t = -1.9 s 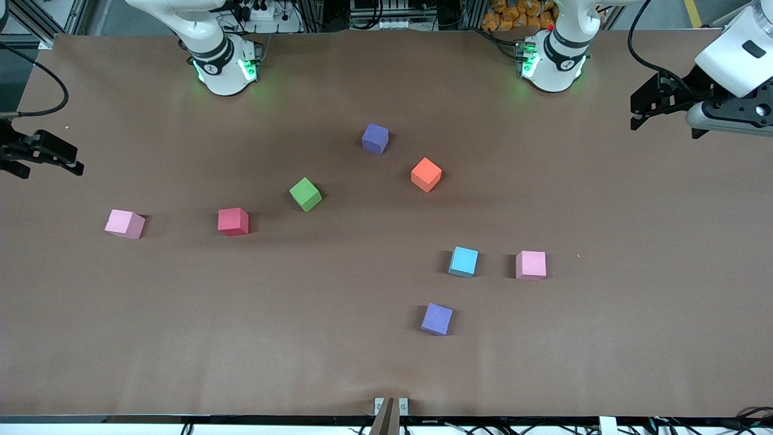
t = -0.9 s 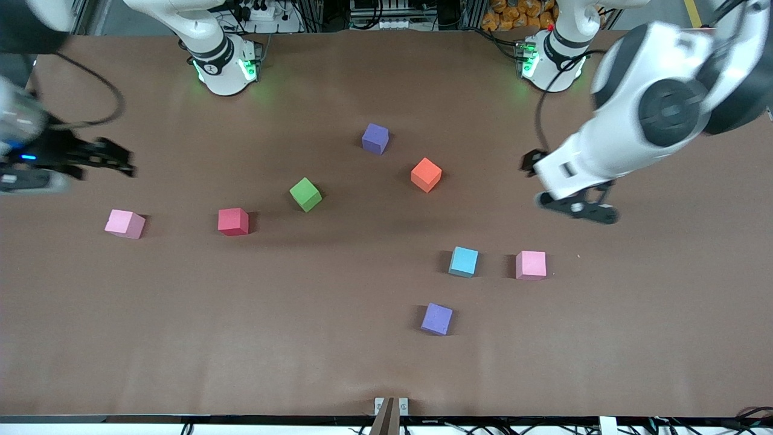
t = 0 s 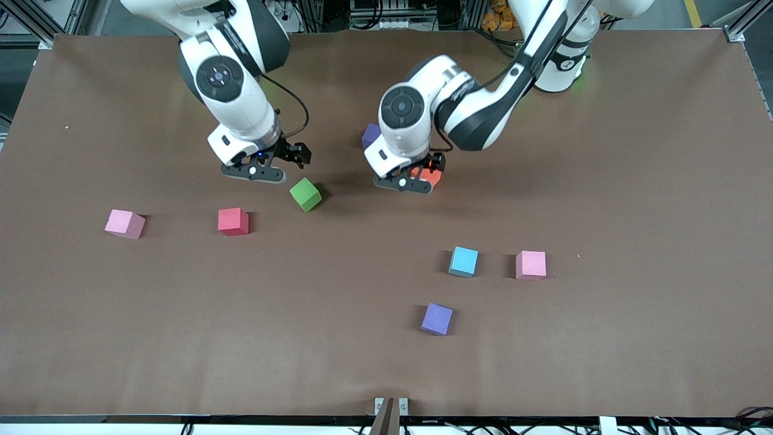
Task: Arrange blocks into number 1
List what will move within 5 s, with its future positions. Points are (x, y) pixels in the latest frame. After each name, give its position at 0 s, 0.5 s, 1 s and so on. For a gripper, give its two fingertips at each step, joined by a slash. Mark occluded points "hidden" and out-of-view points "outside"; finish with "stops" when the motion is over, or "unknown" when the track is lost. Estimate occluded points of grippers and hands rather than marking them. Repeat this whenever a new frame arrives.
dark purple cube: (376, 139) hidden (376, 139) (376, 141) (371, 145) (361, 151) (360, 152) (361, 152) (361, 152) (362, 151) hidden
robot's left gripper: (396, 162)/(430, 168) (376, 157)/(408, 163) (361, 125)/(388, 135) (365, 128)/(388, 136) (363, 136)/(380, 138) (348, 144)/(365, 144) (352, 145)/(368, 146) (353, 144)/(369, 146) (353, 145)/(370, 146) (354, 145)/(370, 146) (353, 151)/(383, 151)
robot's right gripper: (265, 160)/(301, 164) (280, 175)/(311, 182) (275, 189)/(303, 201) (245, 209)/(274, 222) stops

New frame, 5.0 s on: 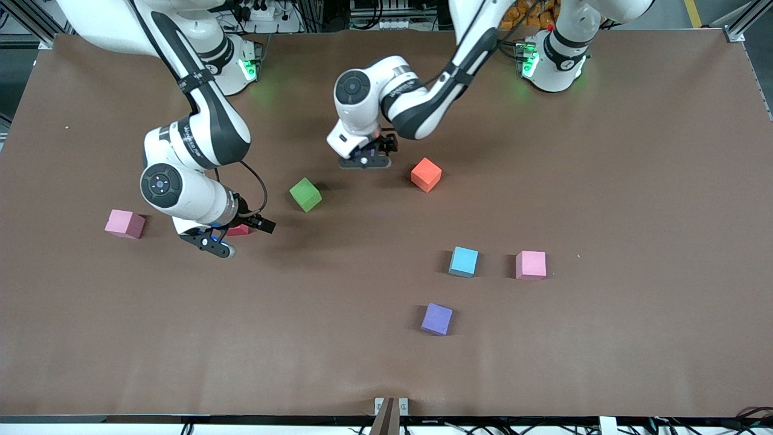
orange cube: (426, 174) (426, 174) (426, 174) (427, 177) (428, 178) (429, 179) (428, 181) (404, 188) (381, 195) (366, 190) (360, 182)
robot's left gripper: (354, 153)/(385, 152) (389, 179)/(416, 165) (405, 188)/(429, 169) (411, 189)/(430, 167) (423, 198)/(439, 173) (427, 191)/(442, 166) (427, 186)/(440, 166) (410, 192)/(425, 182) (369, 203)/(387, 199) (353, 189)/(371, 187) (350, 183)/(369, 184)
robot's right gripper: (241, 214)/(270, 226) (242, 213)/(272, 225) (241, 213)/(271, 226) (237, 214)/(268, 227) (228, 216)/(259, 230) (224, 218)/(256, 232) (231, 214)/(263, 228) (265, 196)/(296, 209) (296, 180)/(325, 193) (294, 179)/(321, 191) (295, 185)/(321, 198)

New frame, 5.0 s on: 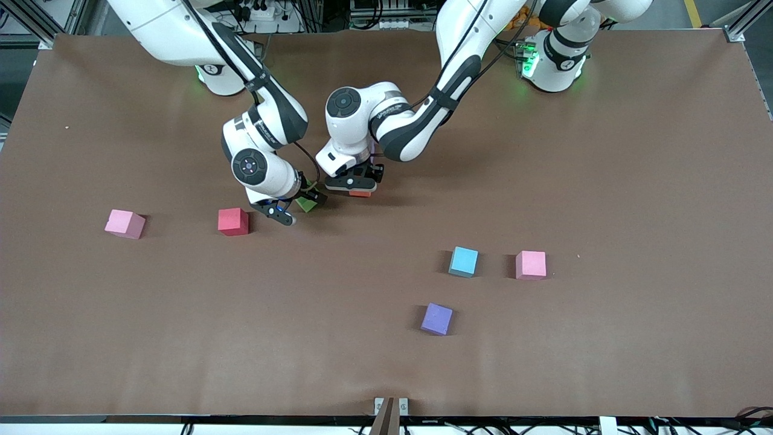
green cube: (306, 195) (278, 206) (257, 219) (252, 225) (253, 225) (267, 222) (287, 215) (329, 185) (354, 142) (366, 119) (368, 114)
robot's left gripper: (351, 183)/(369, 184) (347, 174)/(365, 176) (347, 173)/(364, 175) (350, 173)/(367, 175) (350, 173)/(370, 175) (348, 181)/(379, 181) (413, 245)/(447, 244) (438, 252)/(471, 262) (445, 254)/(477, 264) (450, 256)/(482, 264) (446, 253)/(470, 259)
robot's right gripper: (295, 184)/(321, 197) (285, 192)/(302, 200) (250, 209)/(269, 216) (244, 217)/(264, 222) (247, 217)/(267, 222) (259, 213)/(280, 217) (276, 208)/(298, 211) (321, 176)/(343, 175) (347, 126)/(368, 124) (353, 108)/(372, 107) (355, 106)/(374, 104)

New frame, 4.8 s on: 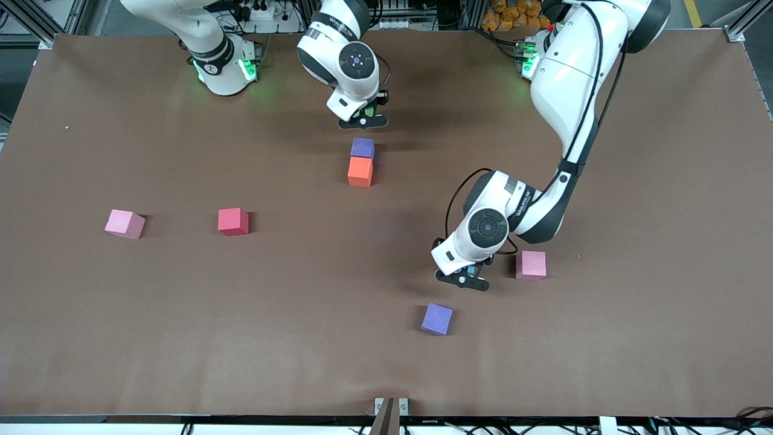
green cube: (367, 114) (368, 115) (368, 118) (368, 124) (367, 127) (366, 130) (366, 130) (366, 130) hidden hidden hidden
light blue cube: (463, 262) (453, 258) (433, 246) (391, 218) (388, 215) (389, 216) (386, 215) (379, 210) (372, 205) (364, 200) (359, 196)
robot's left gripper: (443, 252)/(475, 259) (448, 255)/(468, 259) (419, 240)/(438, 242) (381, 213)/(400, 214) (378, 214)/(397, 215) (378, 215)/(397, 215) (377, 213)/(395, 214) (367, 207)/(386, 208) (357, 198)/(375, 200) (352, 190)/(370, 192) (351, 189)/(369, 191)
robot's right gripper: (353, 106)/(372, 105) (355, 106)/(374, 104) (357, 111)/(376, 110) (358, 115)/(377, 114) (357, 120)/(375, 120) (357, 124)/(375, 124) (352, 125)/(379, 124) (346, 114)/(377, 113) (332, 79)/(367, 79) (317, 50)/(356, 52) (279, 62)/(322, 66)

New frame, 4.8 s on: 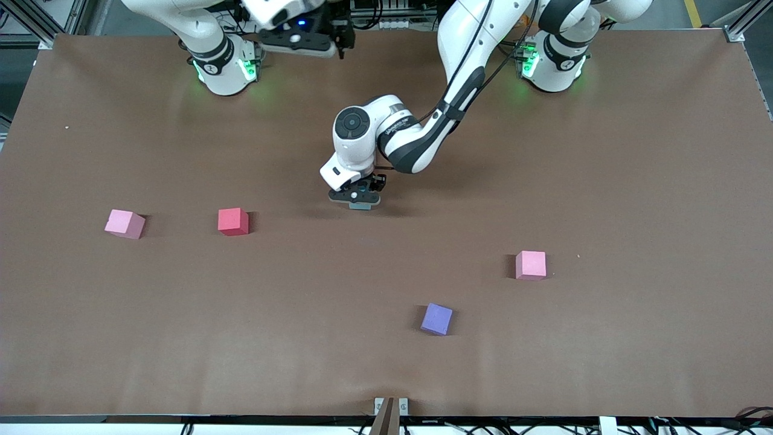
red cube: (233, 221) (233, 221) (233, 221) (233, 221) (233, 221) (233, 221) (233, 221) (234, 222) (237, 225) (259, 227) (290, 227)
robot's left gripper: (351, 190)/(369, 191) (349, 187)/(367, 189) (349, 185)/(366, 186) (341, 176)/(366, 180) (360, 212)/(392, 211) (399, 253)/(432, 246) (442, 281)/(475, 270) (470, 282)/(503, 270) (498, 286)/(532, 277) (527, 292)/(562, 287) (529, 294)/(565, 289)
robot's right gripper: (301, 50)/(342, 54) (236, 89)/(279, 92) (153, 138)/(197, 140) (174, 188)/(214, 187) (200, 203)/(235, 201) (208, 216)/(240, 214) (212, 224)/(243, 221) (216, 226)/(247, 223) (225, 229)/(245, 227) (241, 237)/(263, 237) (296, 230)/(317, 232)

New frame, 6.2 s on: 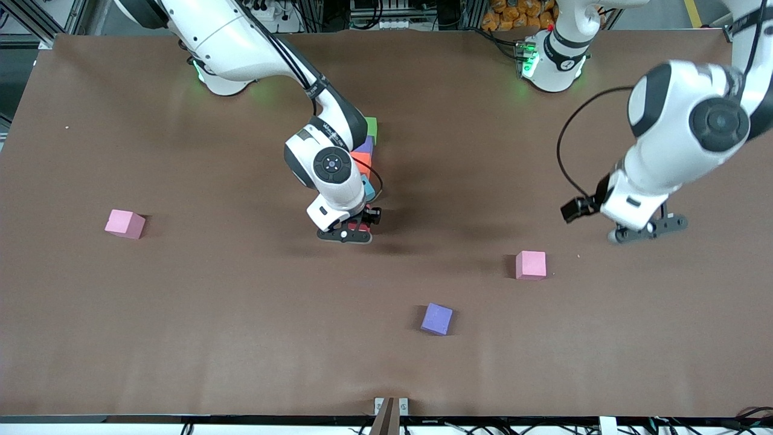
robot's left gripper: (569, 221)/(607, 212) (575, 193)/(615, 183) (598, 195)/(642, 191) (638, 181)/(689, 180) (631, 176)/(684, 178) (628, 174)/(680, 176) (618, 178)/(669, 181) stops
robot's right gripper: (348, 223)/(369, 224) (353, 222)/(373, 223) (354, 222)/(375, 223) (359, 218)/(379, 218) (358, 218)/(378, 217) (354, 216)/(374, 214) (352, 215)/(372, 214) (347, 215)/(368, 214) (329, 219)/(361, 221) (315, 218)/(349, 223) (214, 214)/(253, 221)

